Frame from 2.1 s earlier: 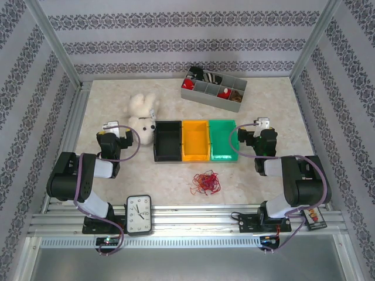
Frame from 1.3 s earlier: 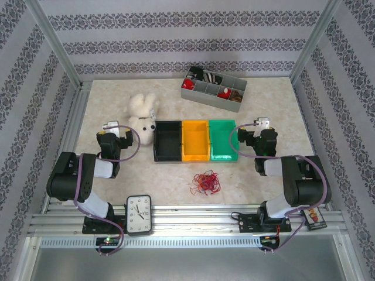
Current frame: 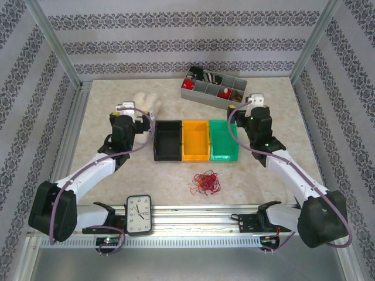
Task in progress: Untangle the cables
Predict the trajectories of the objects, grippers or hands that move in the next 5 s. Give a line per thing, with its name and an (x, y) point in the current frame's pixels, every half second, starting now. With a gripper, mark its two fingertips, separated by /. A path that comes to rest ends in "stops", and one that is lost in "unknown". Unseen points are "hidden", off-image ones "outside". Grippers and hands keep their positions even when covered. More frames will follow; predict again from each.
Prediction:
black plastic bin: (168, 141) (168, 141) (169, 140) (172, 132) (172, 123) stops
yellow plastic bin: (196, 140) (196, 140) (196, 139) (199, 131) (198, 122) stops
green plastic bin: (224, 140) (224, 140) (224, 139) (226, 129) (224, 121) stops
tangled cable bundle: (206, 183) (206, 183) (206, 183) (206, 183) (206, 183) (206, 182) (201, 171) (196, 160) stops
thin red cable: (207, 183) (207, 183) (207, 183) (207, 183) (208, 183) (208, 182) (203, 172) (199, 161) stops
thin red cable: (207, 182) (207, 182) (207, 182) (207, 182) (207, 183) (207, 182) (202, 172) (198, 161) stops
thin red cable: (206, 183) (206, 183) (206, 183) (206, 183) (206, 184) (206, 183) (202, 172) (197, 161) stops
robot's left gripper: (121, 112)/(143, 112) (145, 138)/(164, 137) (154, 142)/(162, 141) (159, 133)/(161, 133) (154, 123)/(169, 121) (160, 124)/(178, 125) (167, 142)/(184, 147) (174, 150)/(189, 157) (184, 153)/(196, 160) (187, 158)/(191, 160) (189, 159)/(189, 159)
robot's right gripper: (233, 106)/(255, 106) (229, 115)/(246, 116) (230, 116)/(245, 117) (225, 120)/(240, 120) (203, 147)/(217, 143) (205, 182)/(212, 178) (198, 159)/(199, 159) (199, 152)/(207, 151) (209, 159)/(217, 159) (204, 163)/(211, 163) (202, 158)/(209, 157)

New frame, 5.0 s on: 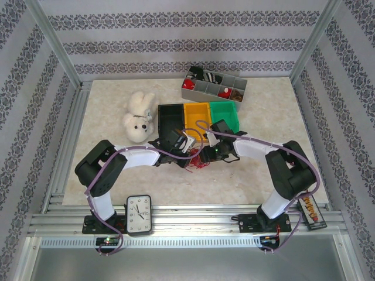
tangled cable bundle: (196, 157) (196, 156) (204, 152) (197, 152) (192, 151) (182, 150) (179, 150) (184, 151) (181, 150) (176, 149) (172, 148)
thin red cable: (199, 159) (200, 157) (213, 152) (225, 151) (237, 150) (238, 148) (227, 149) (220, 148) (231, 139) (245, 134) (259, 129)
thin red cable: (197, 158) (198, 157) (206, 152) (200, 151) (195, 150) (186, 149) (182, 149) (188, 149) (185, 148) (181, 147) (176, 145)
thin red cable: (196, 159) (197, 158) (203, 154) (197, 153) (191, 153) (181, 152) (178, 152) (183, 152) (180, 151) (175, 151) (171, 151)
robot's left gripper: (189, 159)/(189, 159) (189, 156)/(189, 156) (192, 154)/(192, 154) (186, 154)/(186, 155) (176, 155)/(176, 155) (164, 153)/(164, 153) (159, 152)/(159, 152) (172, 155)/(172, 155) (150, 154)/(151, 154) (119, 156)/(119, 156) (146, 155)/(147, 155)
robot's right gripper: (202, 158)/(209, 157) (207, 159)/(207, 159) (228, 152)/(229, 152) (255, 153)/(255, 153) (282, 150)/(282, 150) (300, 148)/(300, 148) (277, 147)/(277, 148) (240, 148)/(240, 148) (283, 127)/(284, 127) (304, 142)/(305, 142) (292, 133)/(292, 133)

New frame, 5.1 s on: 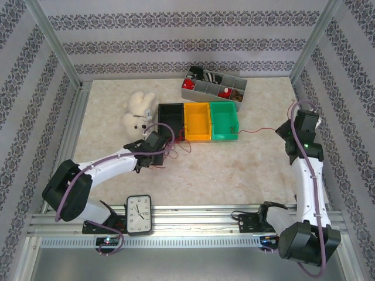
tangled cable bundle: (171, 148) (186, 160) (191, 153) (191, 153) (193, 152) stops
thin red cable: (262, 128) (241, 114) (224, 119) (223, 120) (221, 119) (221, 119) (222, 120) (222, 120) (220, 119) stops
thin red cable: (175, 145) (190, 159) (196, 153) (196, 153) (197, 152) stops
thin red cable: (170, 150) (186, 162) (191, 155) (191, 155) (192, 154) stops
robot's left gripper: (154, 156)/(154, 156) (171, 163)/(171, 163) (177, 155)/(177, 155) (176, 155)/(177, 155) (177, 154)/(178, 154) (178, 154)/(178, 154) stops
robot's right gripper: (289, 128)/(289, 129) (265, 108)/(266, 108) (233, 111)/(234, 111) (229, 117)/(230, 117) (226, 106)/(226, 106) (233, 122)/(234, 122) (234, 124)/(235, 124) (228, 120)/(229, 120) (223, 125)/(224, 125) (218, 116)/(224, 116) (220, 112)/(228, 112)

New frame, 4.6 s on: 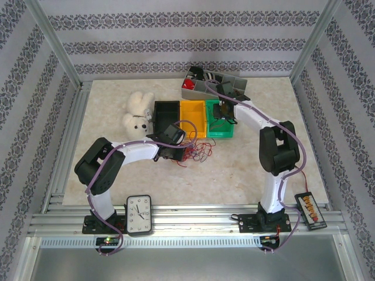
tangled cable bundle: (195, 151) (195, 153) (194, 154) (193, 154) (190, 153) (184, 152) (177, 150) (182, 154) (185, 156) stops
thin red cable: (200, 151) (200, 152) (201, 153) (200, 154) (209, 153) (233, 149) (257, 146) (254, 133) (250, 95) (233, 98) (221, 117)
thin red cable: (194, 153) (194, 154) (194, 156) (194, 156) (191, 155) (186, 153) (181, 150) (186, 155) (188, 156) stops
robot's left gripper: (180, 154)/(180, 154) (181, 155)/(181, 155) (183, 157)/(183, 157) (183, 157)/(183, 158) (183, 157)/(183, 158) (182, 158)/(182, 158) (164, 156)/(164, 156) (167, 159)/(167, 159) (173, 161)/(173, 161) stops
robot's right gripper: (218, 114)/(225, 114) (222, 113)/(230, 113) (202, 144)/(210, 142) (203, 150)/(209, 148) (214, 148)/(214, 148) (265, 144)/(265, 144) (291, 150)/(291, 150) (277, 131)/(278, 131) (261, 84)/(261, 84) (238, 84)/(239, 84) (227, 106)/(227, 106)

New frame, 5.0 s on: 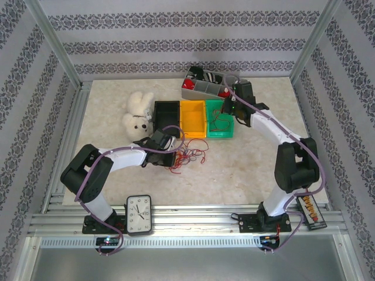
tangled cable bundle: (185, 156) (185, 156) (185, 156) (186, 158) (187, 159) (188, 160) (189, 160) (189, 160) (190, 160) (192, 159) (195, 159)
thin red cable: (189, 156) (189, 156) (189, 156) (190, 159) (192, 161) (193, 162) (193, 162) (194, 162) (197, 161) (204, 158) (213, 154)
robot's left gripper: (173, 161)/(173, 161) (173, 161)/(173, 161) (173, 161)/(173, 161) (174, 161)/(174, 161) (178, 165)/(178, 165) stops
robot's right gripper: (227, 105)/(227, 105) (224, 118)/(224, 118) (221, 107)/(231, 109) (201, 139)/(210, 137) (196, 156)/(205, 153) (201, 154)/(210, 151) (208, 158)/(216, 156) (210, 161)/(219, 159) (210, 162)/(210, 162) (229, 153)/(229, 153) (236, 147)/(236, 147)

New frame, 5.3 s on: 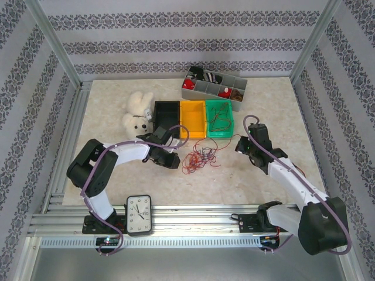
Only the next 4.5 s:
tangled cable bundle: (200, 158) (201, 158) (202, 156) (189, 155) (184, 157) (185, 158) (185, 158) (185, 158) (185, 160) (185, 162)
thin red cable: (220, 149) (220, 149) (225, 144) (246, 134) (244, 126) (228, 112) (220, 119) stops
robot's left gripper: (175, 165)/(178, 166) (182, 163)/(188, 166) (193, 156)/(196, 158) (180, 158)/(181, 158) (176, 160)/(177, 160) (179, 162)/(180, 162) (179, 162)/(180, 162) (179, 162)/(180, 162) (179, 162)/(179, 162) (179, 166)/(180, 166)
robot's right gripper: (243, 142)/(243, 142) (241, 142)/(241, 142) (241, 142)/(241, 142) (266, 136)/(266, 136) (265, 120)/(266, 120) (247, 104)/(247, 104) (225, 111)/(226, 111) (219, 118)/(219, 118) (218, 108)/(225, 109) (212, 131)/(220, 131)

